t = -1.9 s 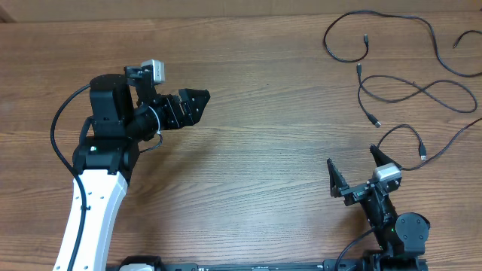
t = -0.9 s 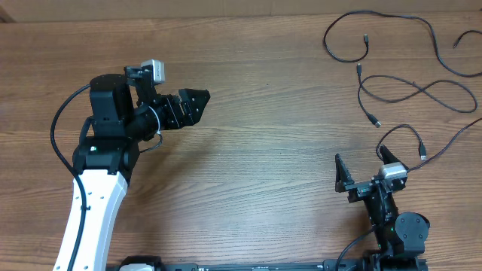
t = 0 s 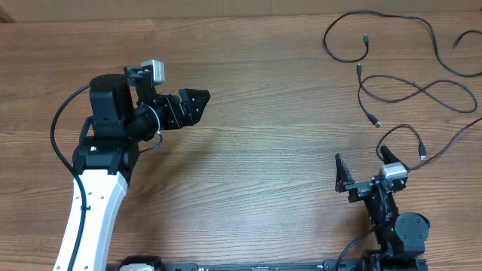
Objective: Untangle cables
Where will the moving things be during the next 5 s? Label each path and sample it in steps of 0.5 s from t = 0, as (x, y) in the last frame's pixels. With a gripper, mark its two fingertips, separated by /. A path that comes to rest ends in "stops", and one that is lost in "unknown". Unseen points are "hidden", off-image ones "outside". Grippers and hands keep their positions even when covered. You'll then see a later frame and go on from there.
robot's left gripper: (180, 99)/(208, 94) (180, 99)/(208, 94) (175, 98)/(204, 92) (164, 116)/(196, 107) (158, 119)/(194, 121) (155, 129)/(193, 139) (152, 136)/(192, 150) (154, 144)/(194, 159) (148, 151)/(189, 165) (138, 148)/(181, 157) (128, 157)/(169, 157)

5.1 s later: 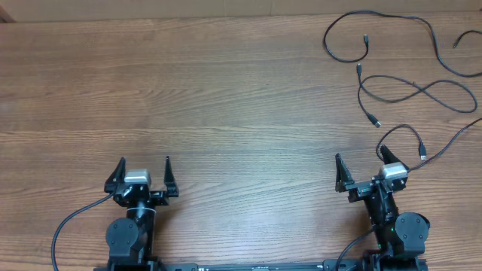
robot's left gripper: (125, 159)/(167, 158) (116, 162)/(157, 156) stops

